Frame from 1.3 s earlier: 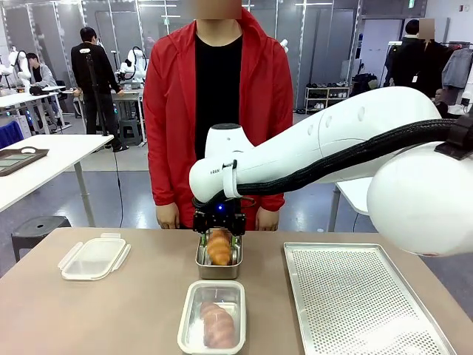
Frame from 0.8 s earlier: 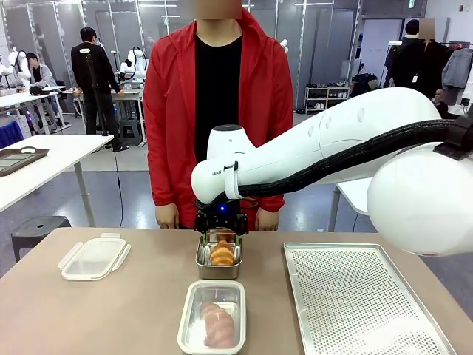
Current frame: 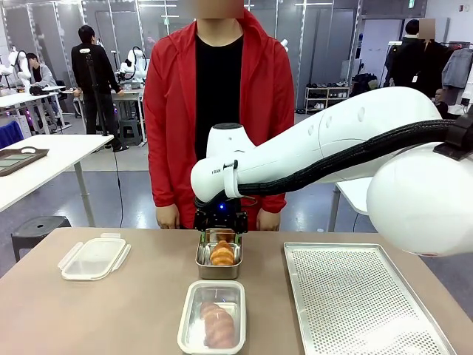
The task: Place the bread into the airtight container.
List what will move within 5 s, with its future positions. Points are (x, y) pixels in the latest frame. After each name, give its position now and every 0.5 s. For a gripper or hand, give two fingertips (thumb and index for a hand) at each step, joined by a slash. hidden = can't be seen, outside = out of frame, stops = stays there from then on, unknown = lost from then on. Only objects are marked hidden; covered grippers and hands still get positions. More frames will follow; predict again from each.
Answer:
translucent lid with locking flaps: (95, 257) (95, 257) (95, 257) (127, 238) (159, 219) (191, 200) (204, 221) (217, 242) (220, 246) stops
human hand on the left: (178, 228)/(174, 234) (179, 228)/(174, 234) (178, 228)/(174, 234) (174, 214)/(170, 221) (170, 200)/(166, 209) (166, 186)/(162, 196) (180, 209)/(173, 219) (194, 233)/(184, 242) (206, 243)/(199, 257) (218, 249)/(215, 270) (216, 245)/(214, 266)
human hand on the right: (258, 229)/(262, 235) (258, 229)/(262, 235) (257, 229)/(262, 235) (250, 218)/(252, 228) (242, 207)/(242, 221) (234, 195)/(232, 214) (237, 214)/(241, 229) (240, 232)/(250, 244) (231, 232)/(238, 243) (220, 227)/(222, 239) (216, 220)/(216, 235)
robot's right gripper: (234, 243)/(205, 240) (234, 243)/(205, 240) (236, 228)/(206, 225) (277, 182)/(241, 178) (384, 141)/(345, 142) outside/(435, 110) stops

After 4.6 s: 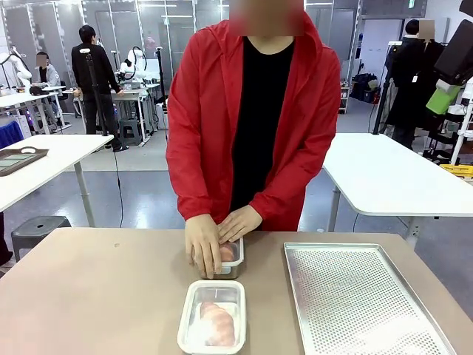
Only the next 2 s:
human hand on the left: (220, 250)/(218, 273) (214, 244)/(213, 264) (207, 238)/(205, 255) (197, 234)/(195, 245) (188, 229)/(185, 235)
human hand on the right: (218, 226)/(219, 238) (216, 219)/(216, 234) (221, 219)/(221, 233) (232, 224)/(233, 233) (242, 228)/(245, 234)

